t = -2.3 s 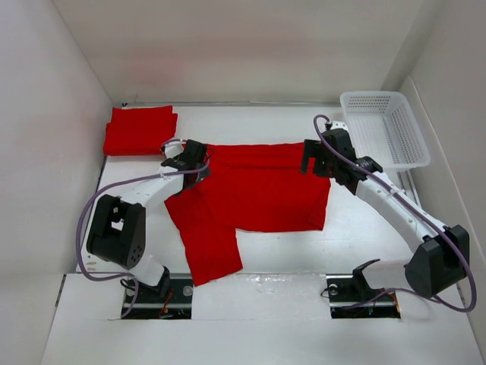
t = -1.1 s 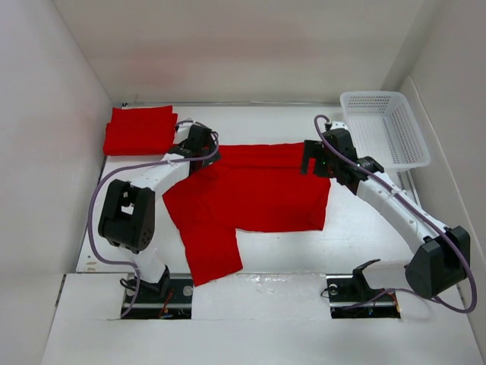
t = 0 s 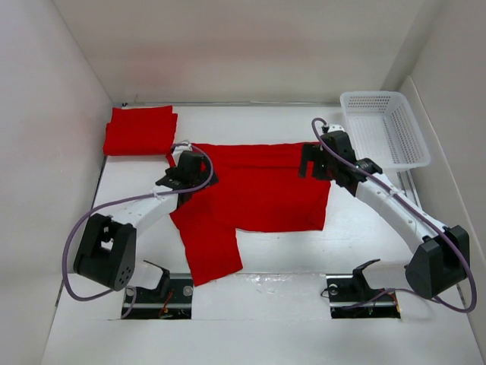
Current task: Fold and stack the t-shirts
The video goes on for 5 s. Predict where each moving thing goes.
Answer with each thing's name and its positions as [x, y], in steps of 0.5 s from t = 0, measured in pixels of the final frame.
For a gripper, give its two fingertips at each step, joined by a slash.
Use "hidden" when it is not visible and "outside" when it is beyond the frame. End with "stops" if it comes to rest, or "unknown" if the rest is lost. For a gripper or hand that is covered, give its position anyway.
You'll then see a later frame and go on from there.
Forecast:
left gripper: [190, 196]/[216, 182] [189, 196]/[212, 184] [191, 191]/[210, 181] [192, 189]/[209, 180] [194, 188]/[210, 180] [198, 192]/[214, 184] [204, 203]/[221, 193] [194, 206]/[215, 191] [175, 197]/[200, 177] [180, 190]/[201, 178] [184, 196]/[202, 185]

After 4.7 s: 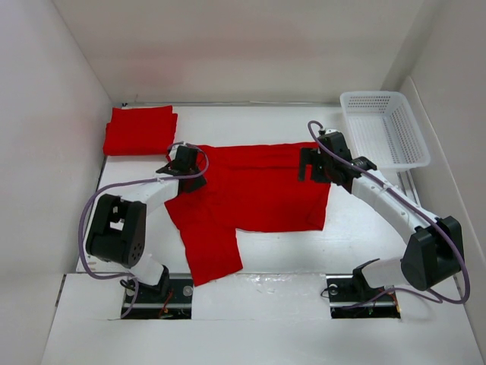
red t-shirt: [242, 199] [242, 199] [242, 200] [242, 200] [242, 200] [245, 190] [248, 179] [249, 174] stops
left gripper: [187, 193]/[206, 182] [182, 199]/[200, 187] [178, 206]/[195, 193] [171, 211]/[198, 188] [185, 189]/[210, 170] [199, 163]/[222, 148] [206, 145]/[229, 133] [197, 153]/[219, 141] [177, 210]/[200, 189] [175, 250]/[201, 219] [182, 248]/[208, 220]
right gripper: [301, 181]/[320, 182] [301, 181]/[320, 182] [301, 181]/[320, 182] [300, 181]/[319, 182] [290, 170]/[310, 172] [291, 155]/[313, 160] [295, 145]/[319, 150] [295, 161]/[318, 164] [295, 198]/[316, 200] [293, 204]/[313, 206] [291, 203]/[312, 204]

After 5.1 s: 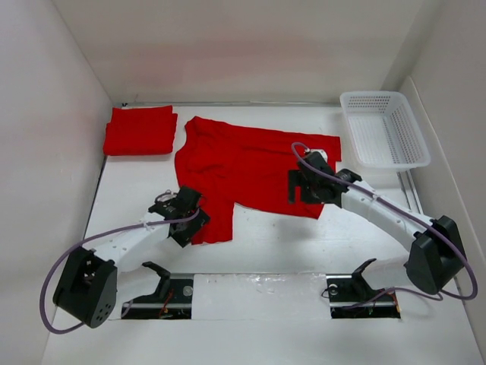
red t-shirt: [249, 173] [249, 173] [249, 173] [249, 173] [249, 172] [252, 170] [256, 164] [256, 158] [255, 155] stops
left gripper: [184, 246]/[210, 220] [189, 239]/[201, 227] [188, 235]/[197, 225] [188, 235]/[197, 225] [188, 233]/[198, 223] [193, 213]/[202, 204] [200, 181]/[208, 173] [202, 159]/[210, 152] [197, 147]/[205, 140] [197, 139]/[205, 134] [200, 137]/[210, 131]
right gripper: [291, 202]/[311, 204] [291, 203]/[312, 205] [291, 208]/[314, 210] [302, 205]/[320, 208] [316, 204]/[324, 206] [331, 200]/[337, 204] [336, 188]/[341, 191] [337, 174]/[342, 178] [336, 164]/[342, 168] [334, 156]/[341, 160] [331, 150]/[342, 155]

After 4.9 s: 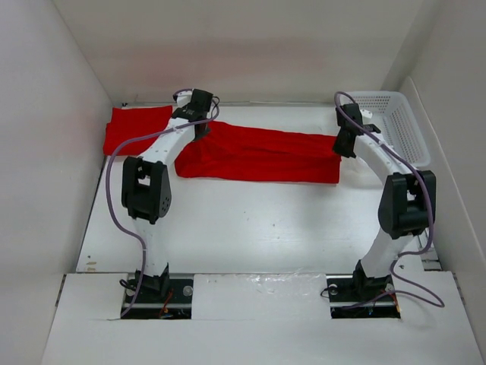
red t-shirt: [255, 153] [255, 154] [255, 154] [255, 154] [261, 164] [264, 187] [264, 192] stops
left gripper: [200, 138]/[207, 133] [201, 136]/[217, 126] [193, 143]/[215, 131] [200, 163]/[231, 150] [212, 141]/[239, 128] [247, 135]/[270, 126] [249, 132]/[272, 122] [225, 105]/[247, 93] [202, 173]/[224, 157] [192, 205]/[214, 188] [195, 207]/[217, 190]
right gripper: [333, 151]/[339, 154] [324, 149]/[346, 157] [304, 151]/[328, 157] [294, 166]/[323, 172] [270, 208]/[292, 206] [227, 263]/[243, 252] [221, 255]/[238, 243] [258, 197]/[278, 195] [265, 164]/[286, 166] [263, 146]/[286, 151] [262, 139]/[284, 145]

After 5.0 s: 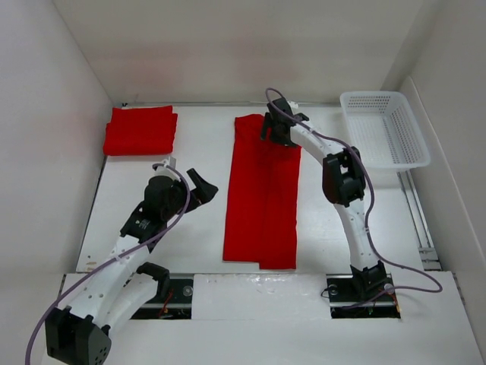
red t-shirt: [264, 192] [269, 184] [271, 180] [271, 179] [271, 179] [271, 179] [271, 179] [271, 180] [272, 169] [272, 159] [271, 155]
left gripper: [195, 208]/[217, 190] [198, 206]/[220, 189] [200, 201]/[223, 187] [228, 242]/[251, 235] [231, 254]/[252, 250] [235, 249]/[251, 242] [238, 247]/[247, 242] [238, 248]/[244, 243] [235, 224]/[241, 220] [240, 196]/[246, 191] [243, 175]/[249, 171]
right gripper: [262, 139]/[284, 145] [268, 132]/[290, 140] [273, 132]/[295, 139] [290, 196]/[310, 201] [295, 243]/[315, 248] [291, 252]/[309, 256] [292, 250]/[302, 254] [295, 250]/[301, 254] [297, 229]/[302, 233] [299, 198]/[305, 202] [300, 175]/[306, 178]

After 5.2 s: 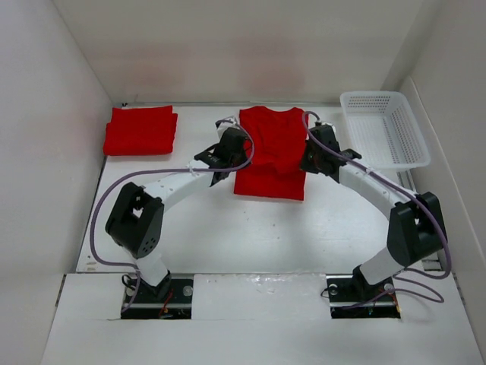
red t-shirt: [271, 154] [271, 153] [271, 151] [271, 151] [271, 151] [271, 151] [271, 151] [272, 152] [274, 162] [278, 197] [279, 200]
left gripper: [244, 168]/[250, 163] [244, 167]/[250, 163] [244, 163]/[250, 158] [241, 156]/[253, 150] [232, 138]/[254, 129] [230, 179]/[252, 172] [228, 189]/[244, 184] [237, 193]/[245, 189] [238, 205]/[245, 201] [245, 239]/[251, 235] [245, 240]/[251, 236]
right gripper: [301, 167]/[306, 170] [298, 164]/[304, 167] [298, 158]/[303, 161] [294, 149]/[306, 154] [287, 130]/[310, 140] [283, 170]/[305, 175] [293, 182]/[309, 186] [296, 190]/[306, 194] [302, 202]/[308, 205] [306, 238]/[312, 241] [308, 238]/[314, 242]

